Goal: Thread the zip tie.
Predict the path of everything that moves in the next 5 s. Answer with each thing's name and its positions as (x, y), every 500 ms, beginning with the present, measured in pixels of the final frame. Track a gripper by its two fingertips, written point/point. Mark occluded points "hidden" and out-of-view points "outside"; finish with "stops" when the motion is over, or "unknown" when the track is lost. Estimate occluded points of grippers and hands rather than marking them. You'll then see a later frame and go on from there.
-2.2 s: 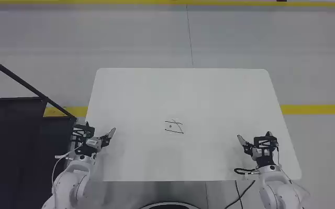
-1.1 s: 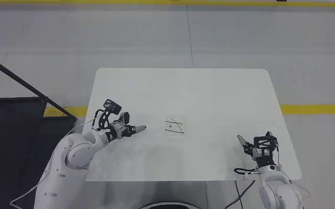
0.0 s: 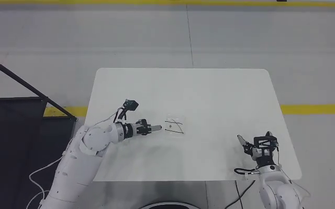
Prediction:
black zip tie: (174, 123) (174, 123) (174, 123) (174, 123) (174, 123) (174, 123) (174, 123) (173, 122) (168, 119) (165, 118) (162, 120)
robot's left gripper: (145, 124)/(161, 127) (147, 121)/(162, 121) (151, 122)/(163, 118) (159, 120)/(165, 118) (161, 120)/(167, 119) (163, 120)/(168, 119) (164, 120)/(169, 119) (166, 119)/(166, 119) (162, 115)/(162, 115) (157, 118)/(157, 118) (154, 116)/(154, 116)
robot's right gripper: (236, 135)/(269, 132) (236, 135)/(269, 132) (236, 135)/(269, 132) (236, 135)/(269, 132) (236, 135)/(269, 132) (236, 135)/(269, 132) (236, 135)/(269, 132) (236, 135)/(269, 132) (236, 135)/(269, 132) (221, 142)/(252, 131) (210, 149)/(235, 132)

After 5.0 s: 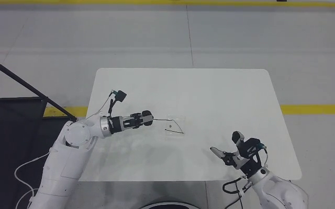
black zip tie: (162, 120) (168, 127) (171, 133) (175, 140) (175, 142) (176, 144) (176, 145) (176, 146) (177, 140) (177, 135) (177, 130)
robot's left gripper: (154, 116)/(154, 116) (160, 124)/(160, 124) (161, 126)/(161, 126) (167, 136)/(167, 136) (169, 138)/(169, 138) (168, 138)/(168, 138) (169, 140)/(169, 140) (169, 139)/(169, 139) (166, 131)/(165, 135) (163, 127)/(160, 135) (168, 126)/(165, 135)
robot's right gripper: (210, 149)/(235, 132) (188, 165)/(199, 139) (191, 152)/(193, 135) (189, 151)/(185, 135) (181, 148)/(178, 141) (180, 147)/(179, 142) (180, 148)/(179, 142) (178, 148)/(178, 147) (179, 144)/(179, 144) (182, 135)/(182, 135) (181, 133)/(181, 133)

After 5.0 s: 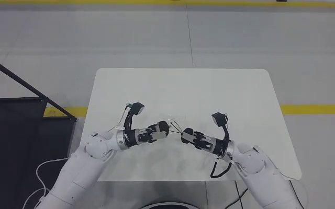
black zip tie: (177, 130) (178, 127) (178, 128) (177, 129) (177, 129) (177, 128) (177, 128) (177, 128) (176, 127) (168, 126) (156, 124)
robot's left gripper: (168, 126)/(165, 135) (176, 125)/(176, 131) (177, 123)/(178, 127) (179, 124)/(179, 125) (179, 123)/(180, 126) (180, 123)/(180, 127) (180, 123)/(180, 126) (180, 125)/(180, 125) (180, 125)/(180, 126) (169, 118)/(169, 118) (151, 116)/(151, 116)
robot's right gripper: (181, 133)/(181, 133) (181, 130)/(180, 130) (179, 132)/(179, 132) (179, 131)/(179, 131) (179, 131)/(179, 131) (180, 131)/(180, 131) (180, 131)/(180, 131) (180, 131)/(180, 131) (180, 133)/(180, 130) (189, 135)/(189, 126) (187, 135)/(194, 124)

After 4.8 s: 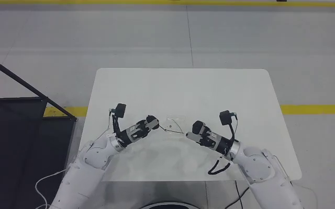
black zip tie: (158, 125) (152, 123) (146, 120) (140, 118) (142, 119) (140, 118) (138, 116) (137, 115) (138, 115) (143, 117) (152, 123)
robot's left gripper: (158, 119)/(158, 119) (151, 116)/(151, 116) (140, 108)/(140, 108) (139, 112)/(139, 112) (140, 112)/(140, 112) (138, 112)/(138, 112) (136, 110)/(136, 110) (135, 109)/(136, 109) (136, 109)/(136, 109) (142, 110)/(142, 111) (158, 120)/(158, 120)
robot's right gripper: (187, 135)/(194, 124) (187, 135)/(194, 124) (166, 144)/(190, 127) (162, 147)/(188, 127) (154, 139)/(179, 121) (159, 129)/(171, 122) (160, 129)/(168, 124) (161, 129)/(167, 125) (164, 124)/(164, 124) (169, 115)/(169, 115) (161, 131)/(161, 131)

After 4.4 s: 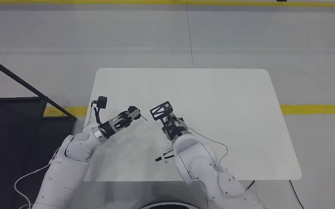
black zip tie: (141, 115) (150, 121) (159, 127) (167, 133) (170, 139) (170, 141) (170, 142) stops
black zip tie: hidden hidden hidden (168, 142) (171, 141) (172, 139) (173, 139) (173, 139) (173, 139) (175, 137) (175, 134)
robot's left gripper: (140, 109)/(140, 110) (155, 119)/(155, 119) (168, 126)/(168, 126) (171, 130)/(171, 130) (174, 136)/(174, 136) (174, 138)/(174, 138) (174, 139)/(174, 140) (174, 139)/(174, 140) (174, 140)/(174, 140) (174, 141)/(174, 141) (175, 142)/(175, 143)
robot's right gripper: (167, 116)/(167, 116) (162, 126)/(162, 125) (168, 148)/(169, 147) (167, 147)/(167, 147) (171, 146)/(171, 145) (172, 141)/(173, 141) (173, 141)/(173, 141) (172, 142)/(173, 142) (173, 141)/(173, 141) (176, 136)/(176, 136) (177, 135)/(178, 134)

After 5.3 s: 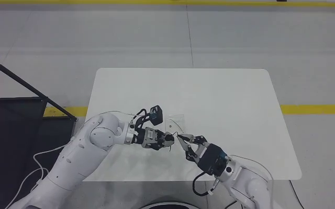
black zip tie: (171, 144) (170, 143) (170, 141) (170, 140) (170, 139) (169, 138) (169, 137) (169, 137) (170, 134) (171, 133) (172, 132)
robot's left gripper: (175, 142)/(175, 143) (174, 142)/(174, 142) (174, 141)/(174, 141) (174, 139)/(174, 139) (174, 136)/(174, 136) (174, 136)/(174, 136) (174, 134)/(174, 134) (174, 134)/(174, 135) (174, 132)/(174, 133) (174, 129)/(175, 129) (175, 128)/(175, 128)
robot's right gripper: (176, 135)/(177, 135) (172, 139)/(172, 138) (169, 142)/(169, 142) (168, 143)/(168, 142) (165, 145)/(165, 145) (166, 142)/(166, 142) (164, 146)/(164, 146) (166, 142)/(166, 141) (168, 138)/(168, 138) (170, 136)/(170, 136) (171, 135)/(171, 135)

